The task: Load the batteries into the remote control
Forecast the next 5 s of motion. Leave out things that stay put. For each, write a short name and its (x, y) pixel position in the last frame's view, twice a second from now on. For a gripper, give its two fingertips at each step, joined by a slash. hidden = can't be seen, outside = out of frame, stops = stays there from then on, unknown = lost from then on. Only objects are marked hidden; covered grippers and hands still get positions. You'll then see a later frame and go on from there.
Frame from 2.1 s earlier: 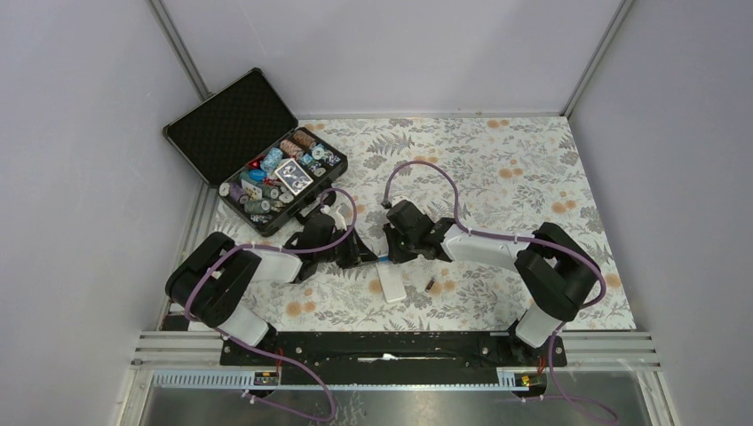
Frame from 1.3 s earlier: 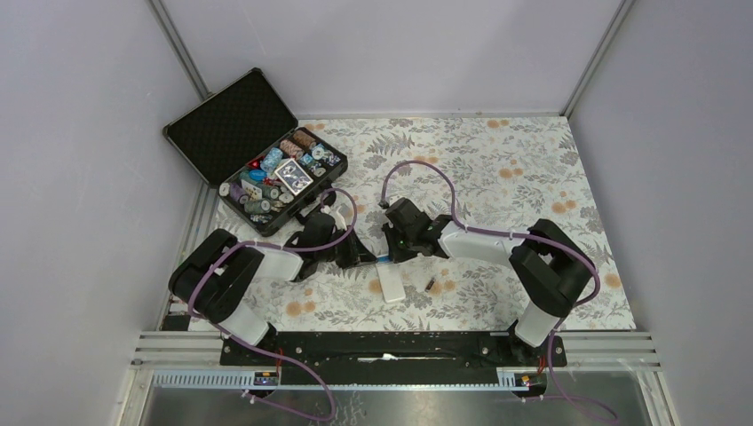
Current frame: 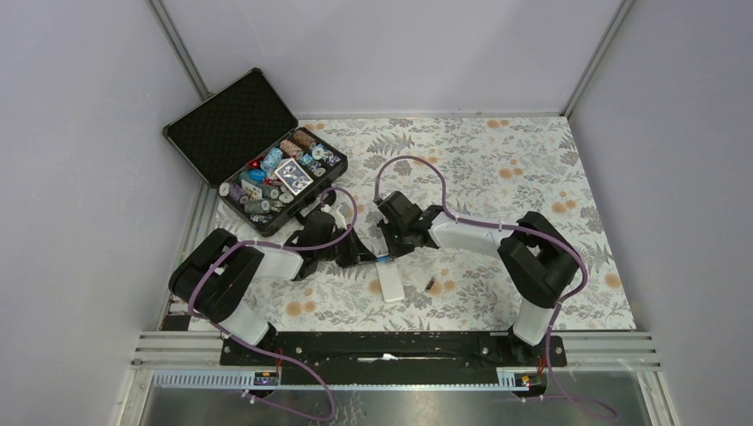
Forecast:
white remote control: (389, 278) (389, 278) (389, 278) (389, 278) (389, 278) (389, 278) (379, 279) (375, 272) (377, 267) stops
blue battery: (385, 259) hidden hidden hidden (385, 259) (385, 259) hidden hidden (389, 280) stops
robot's left gripper: (376, 259)/(377, 258) (376, 259)/(377, 258) (377, 258)/(377, 258) (376, 257)/(376, 257) (369, 256)/(376, 254) (359, 252)/(373, 249) (347, 256)/(370, 251) (334, 254)/(358, 247) (330, 255)/(355, 247) (337, 262)/(361, 255) (351, 264)/(374, 257)
robot's right gripper: (390, 254)/(390, 254) (389, 255)/(391, 254) (385, 255)/(386, 254) (386, 254)/(391, 251) (404, 268)/(406, 267) (408, 289)/(408, 289) (382, 294)/(382, 294) (366, 283)/(366, 283) (362, 262)/(362, 262) (365, 251)/(365, 251) (388, 249)/(395, 246)

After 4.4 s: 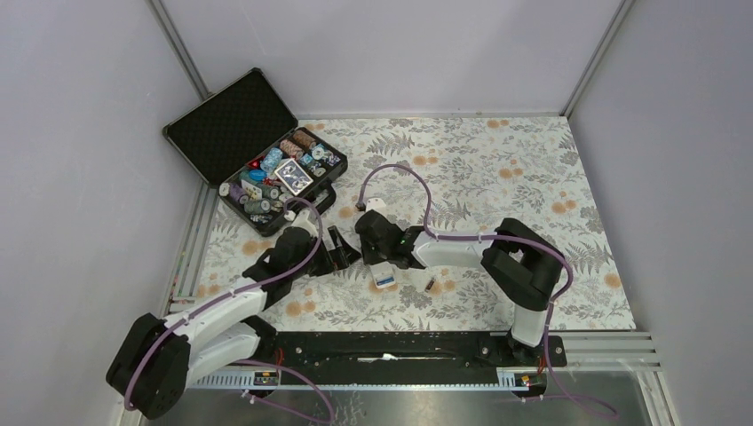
robot's left gripper: (334, 261)/(359, 254) (347, 265)/(370, 258) (363, 259)/(386, 253) (372, 257)/(394, 252) (366, 259)/(390, 256) (361, 261)/(385, 260) (358, 264)/(383, 262) (359, 263)/(383, 262) (363, 263)/(386, 261) stops
robot's right gripper: (365, 253)/(365, 253) (378, 243)/(385, 241) (418, 265)/(427, 262) (430, 279)/(439, 278) (434, 294)/(436, 294) (422, 289)/(422, 289) (419, 278)/(424, 277) (422, 256)/(426, 255) (429, 265)/(429, 265) (432, 276)/(432, 276) (432, 280)/(436, 280)

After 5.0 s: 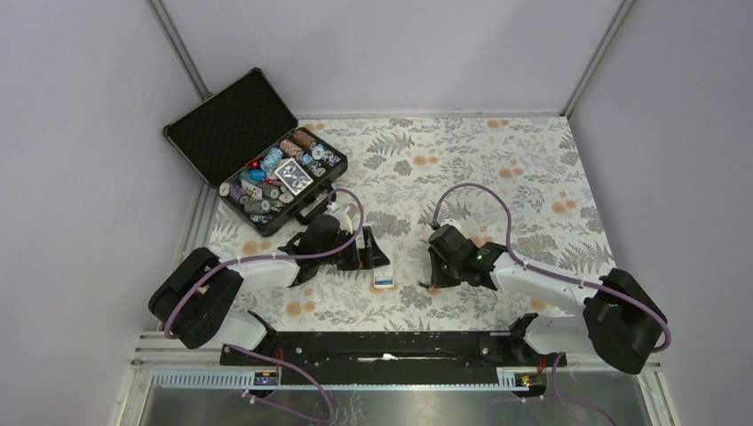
black battery: (424, 285) (424, 284) hidden hidden hidden hidden hidden hidden hidden hidden (385, 278)
robot's left gripper: (366, 263)/(389, 261) (365, 263)/(388, 262) (365, 264)/(388, 262) (365, 264)/(388, 263) (361, 266)/(384, 265) (346, 267)/(371, 265) (331, 267)/(358, 262) stops
robot's right gripper: (432, 281)/(436, 280) (424, 284)/(435, 280) (419, 291)/(428, 286) (420, 291)/(426, 287) (424, 291)/(424, 291) (408, 276)/(408, 276) (393, 276)/(393, 276) (394, 280)/(394, 280) (392, 281)/(392, 280) (390, 282)/(392, 277) (390, 268)/(393, 262)

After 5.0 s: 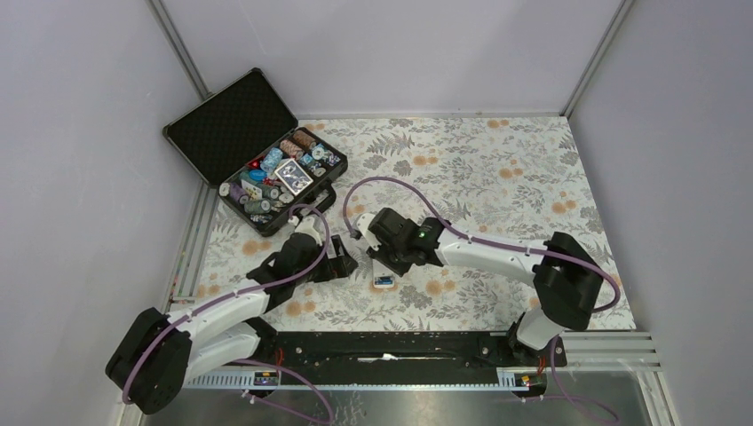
robot's left gripper: (329, 268)/(356, 263) (349, 269)/(373, 267) (368, 275)/(383, 274) (367, 282)/(379, 281) (370, 284)/(377, 283) (372, 283)/(377, 282) stops
robot's right gripper: (392, 268)/(395, 262) (399, 272)/(408, 265) (399, 275)/(406, 272) (398, 276)/(402, 274) (393, 279)/(395, 278) stops

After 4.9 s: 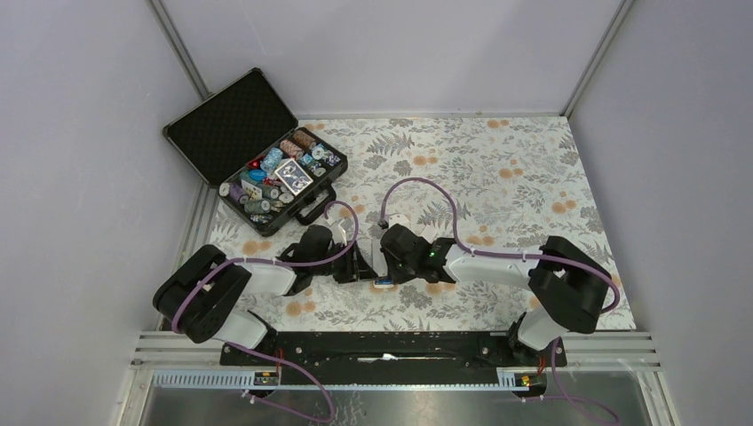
robot's right gripper: (389, 275)/(392, 274) (388, 275)/(390, 275) (388, 275)/(388, 275) (384, 275)/(384, 275) (384, 275)/(389, 272) (400, 248)/(415, 240) (411, 234)/(435, 223) (412, 232)/(437, 223) (410, 232)/(434, 224) (414, 238)/(435, 231) (415, 241)/(436, 235)

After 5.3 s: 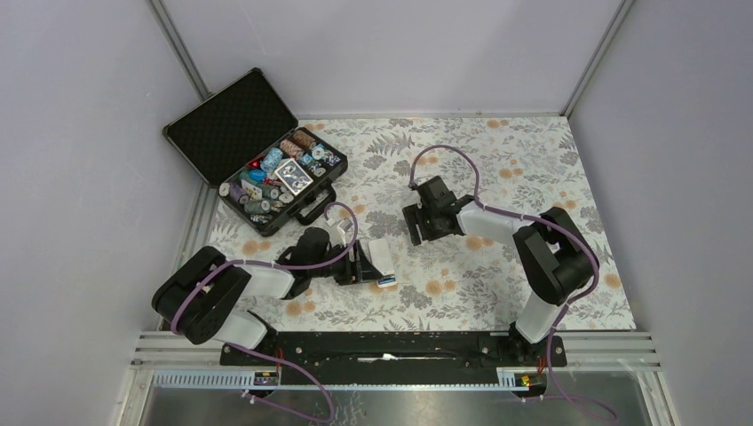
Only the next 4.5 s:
robot's right gripper: (413, 241)/(434, 233) (414, 243)/(436, 232) (414, 241)/(432, 231) (413, 244)/(431, 234) (415, 245)/(431, 235) (417, 245)/(430, 237) (415, 246)/(431, 237) (415, 245)/(430, 237) (415, 246)/(429, 239) (415, 263)/(429, 256)

